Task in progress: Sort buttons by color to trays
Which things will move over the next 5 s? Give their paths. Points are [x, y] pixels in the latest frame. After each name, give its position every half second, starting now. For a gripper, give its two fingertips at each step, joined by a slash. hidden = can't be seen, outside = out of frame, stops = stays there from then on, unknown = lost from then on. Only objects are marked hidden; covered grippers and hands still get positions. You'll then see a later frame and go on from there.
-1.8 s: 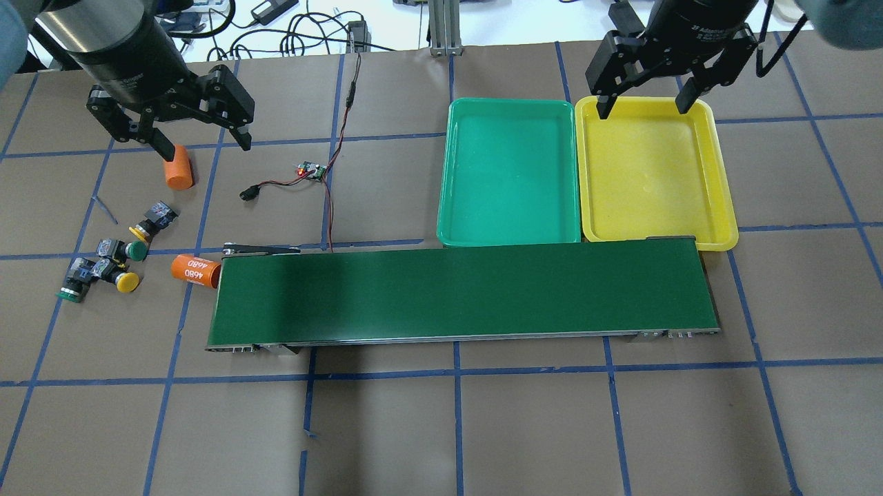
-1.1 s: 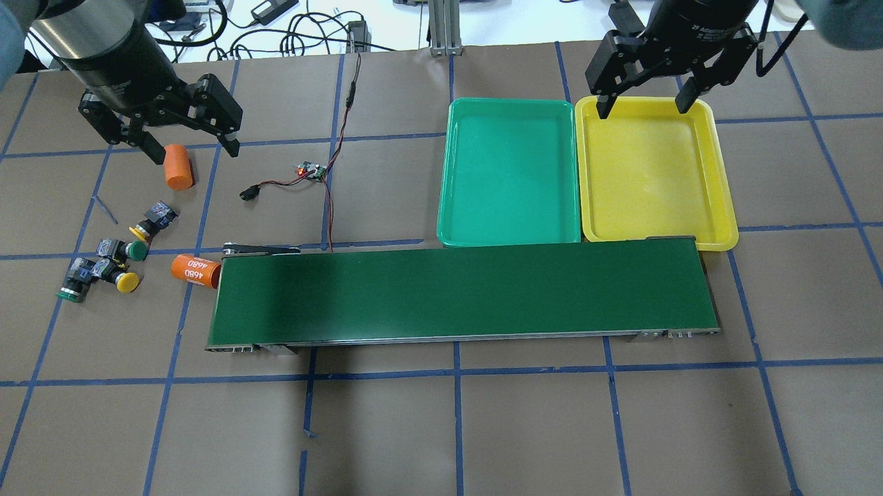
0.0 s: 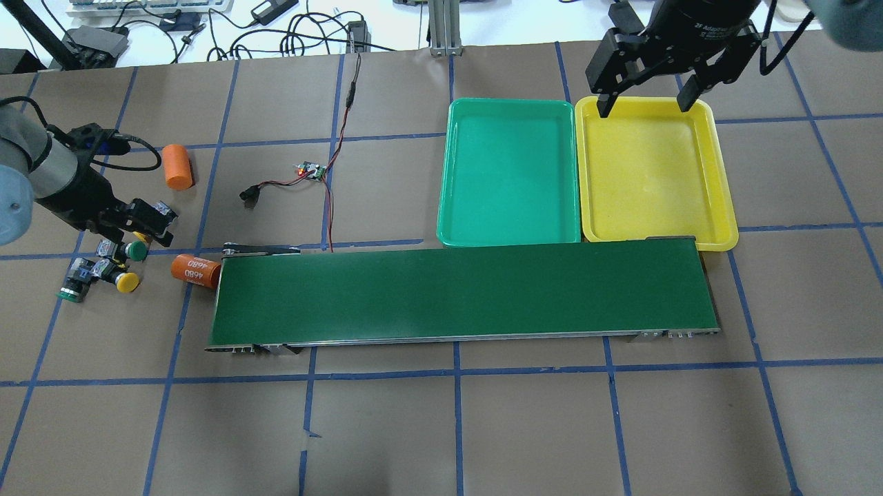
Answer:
orange cylinder with white lettering: [196, 270] [196, 270] [196, 270] [196, 271] [195, 272] [194, 273] [190, 272] [183, 270] [180, 269] [175, 264] [185, 257]
robot's left gripper: [129, 245]/[173, 247] [159, 252]/[197, 254] [173, 262]/[209, 262] [178, 268]/[214, 267] [179, 269]/[215, 268] [179, 273]/[215, 273] [176, 268]/[212, 269] [160, 267]/[199, 269] [161, 270]/[200, 273] [154, 262]/[193, 265] [161, 255]/[205, 255]

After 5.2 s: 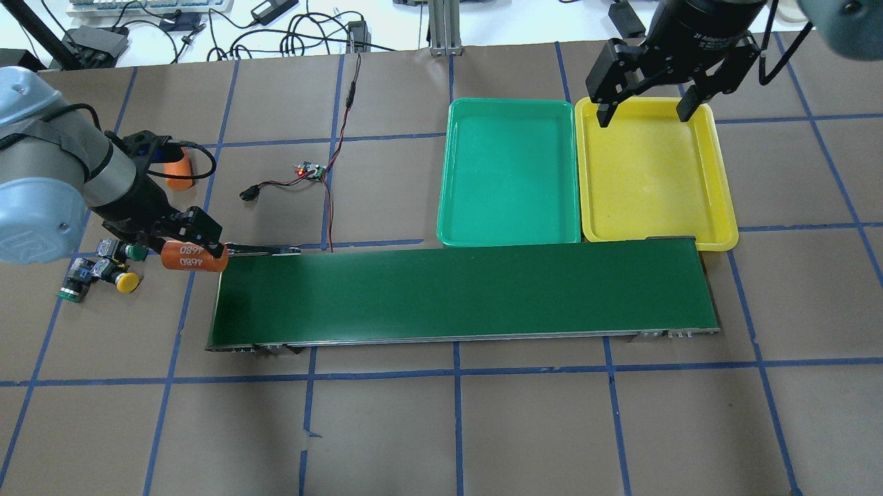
orange cylinder with white lettering: [195, 256] [252, 279] [267, 282] [275, 282] [285, 285] [295, 287] [305, 289] [313, 288] [321, 286] [332, 286] [343, 285]
plain orange cylinder: [177, 167] [177, 167] [177, 167] [177, 167] [177, 167] [177, 168] [177, 168] [172, 169] [170, 175] [187, 204] [204, 233]
robot's left gripper: [176, 256]/[222, 255] [230, 280]/[277, 279] [216, 266]/[267, 263] [154, 209]/[204, 203] [125, 153]/[170, 152] [124, 143]/[165, 145] [141, 162]/[182, 157] [151, 176]/[191, 168] [156, 173]/[178, 168] [163, 184]/[188, 173] [194, 247]/[219, 229]
robot's right gripper: [604, 121]/[677, 117] [604, 122]/[677, 117] [604, 122]/[677, 118] [604, 123]/[678, 118] [605, 123]/[678, 119] [602, 141]/[673, 135] [604, 203]/[673, 196] [606, 288]/[668, 270] [607, 296]/[645, 252] [619, 300]/[633, 243] [643, 303]/[644, 245]

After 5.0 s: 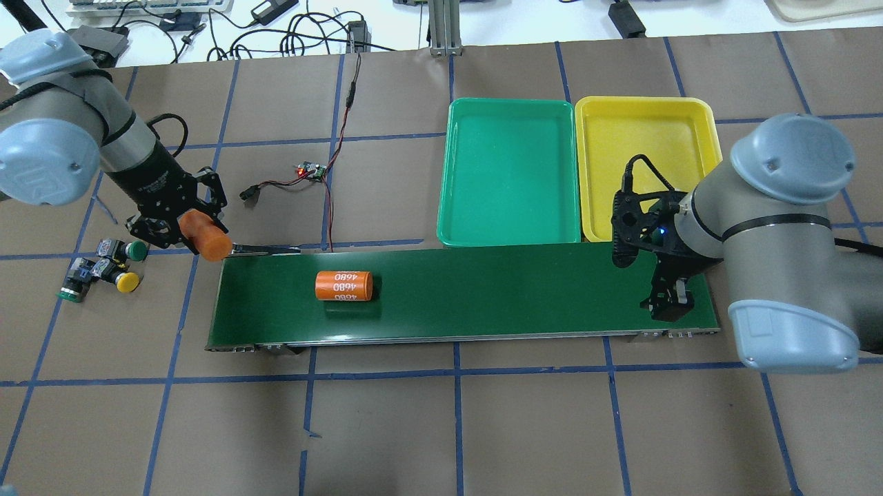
orange cylinder with white lettering: [344, 285] [353, 285] [363, 285] [373, 285] [385, 284] [395, 284] [406, 284] [416, 283] [425, 282] [439, 282] [450, 282]
plain orange cylinder: [204, 234] [268, 282] [268, 289] [283, 285] [295, 283] [304, 285] [314, 284] [324, 284] [333, 284] [346, 284] [358, 283]
robot's left gripper: [197, 250]/[222, 232] [266, 303]/[287, 283] [236, 298]/[269, 267] [170, 264]/[219, 231] [120, 218]/[174, 198] [97, 209]/[148, 205] [114, 214]/[155, 226] [121, 207]/[156, 224] [137, 210]/[169, 226] [151, 219]/[170, 228] [159, 210]/[178, 213]
robot's right gripper: [644, 303]/[645, 245] [656, 306]/[656, 249] [651, 312]/[654, 257] [647, 308]/[650, 254] [645, 307]/[639, 253] [650, 311]/[640, 258] [662, 314]/[651, 260] [645, 317]/[634, 262] [640, 319]/[629, 266] stops

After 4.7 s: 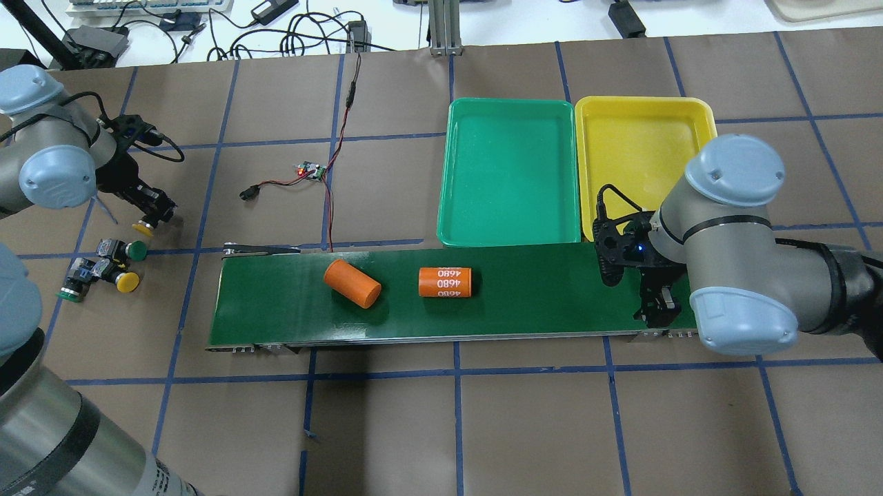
orange cylinder with white lettering: [444, 282] [455, 281] [466, 281] [478, 281] [489, 280] [501, 280] [511, 280] [521, 279] [531, 279] [541, 278] [550, 278]
plain orange cylinder: [352, 284] [363, 283] [373, 282] [384, 282] [395, 283] [404, 284] [414, 284] [424, 283] [435, 283] [445, 283] [453, 282]
yellow push button: [153, 215] [183, 216] [224, 249] [260, 281] [281, 290] [294, 289] [304, 289] [314, 289] [324, 289] [334, 288] [343, 288]
robot's left gripper: [152, 215]/[168, 221] [176, 215]/[197, 216] [215, 239]/[239, 236] [251, 283]/[275, 279] [240, 272]/[287, 267] [144, 216]/[196, 210] [89, 232]/[136, 228] [88, 243]/[131, 242] [96, 251]/[138, 249] stops

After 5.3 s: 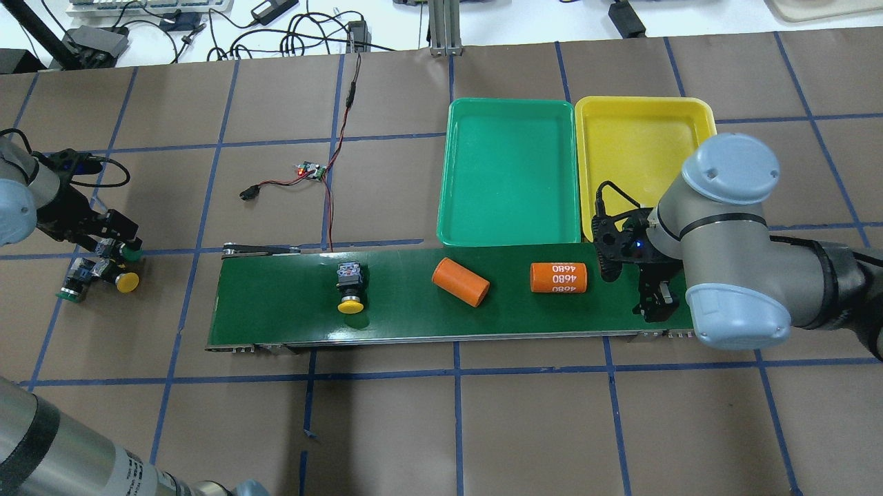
orange cylinder with white lettering: [559, 277] [567, 277] [579, 277] [588, 276] [599, 275] [609, 275] [620, 274] [629, 274] [640, 273] [651, 273] [662, 273]
plain orange cylinder: [461, 281] [471, 281] [481, 281] [490, 280] [500, 280] [510, 280] [520, 280] [531, 278] [542, 278] [553, 278] [564, 278]
yellow push button: [350, 287] [360, 287] [370, 287] [380, 286] [390, 285] [400, 285] [410, 285] [420, 285] [431, 284] [441, 284] [451, 284]
green push button: [117, 249] [120, 251] [121, 250] [127, 244] [159, 243] [224, 258] [281, 272] [290, 277] [301, 275] [311, 274] [321, 273]
robot's left gripper: [95, 249]/[137, 248] [96, 249]/[137, 248] [100, 252]/[140, 253] [105, 251]/[138, 253] [143, 232]/[180, 231] [216, 248]/[257, 243] [262, 277]/[305, 272] [213, 254]/[267, 246] [85, 234]/[138, 229] [27, 254]/[69, 258] [48, 266]/[80, 278]
robot's right gripper: [637, 308]/[626, 256] [642, 285]/[632, 232] stops

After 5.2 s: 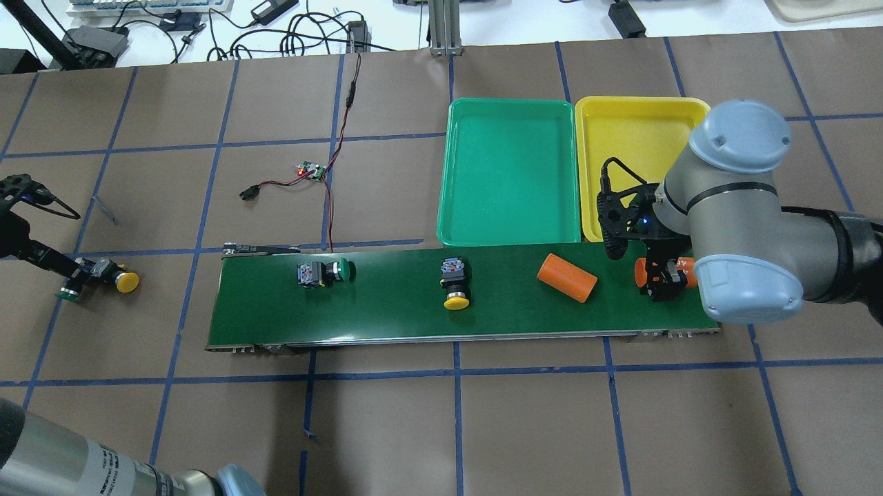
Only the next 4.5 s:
orange cylinder with white lettering: [665, 273] [676, 272] [684, 271] [697, 270] hidden hidden [778, 309] stops
plain orange cylinder: [567, 278] [577, 277] [584, 277] [596, 277] [609, 276] [619, 277] [627, 281] [636, 284] [644, 284] [660, 284]
yellow push button: [454, 284] [465, 283] [472, 282] [483, 282] [496, 282] [507, 281] [517, 281] [529, 280] [536, 280] [550, 280]
green push button: [324, 273] [334, 273] [341, 272] [352, 271] [365, 271] [375, 271] [386, 270] [396, 270] [402, 270] [416, 269]
green push button: [76, 280] [77, 280] [78, 279] [79, 270] [120, 262] [184, 265] [249, 274] [291, 283] [304, 284] [318, 284]
robot's left gripper: [52, 269]/[83, 281] [62, 273]/[91, 284] [74, 274]/[91, 280] [67, 267]/[83, 271] [112, 252]/[131, 253] [182, 257]/[205, 255] [255, 265]/[280, 261] [270, 280]/[298, 275] [241, 256]/[295, 246] [136, 236]/[189, 230]
robot's right gripper: [645, 290]/[633, 238] [645, 290]/[633, 238] [644, 291]/[633, 239] [644, 292]/[632, 241] [644, 293]/[632, 241] [644, 293]/[632, 242] [643, 293]/[632, 242] [642, 293]/[633, 242] [637, 286]/[640, 235] [627, 264]/[657, 223]

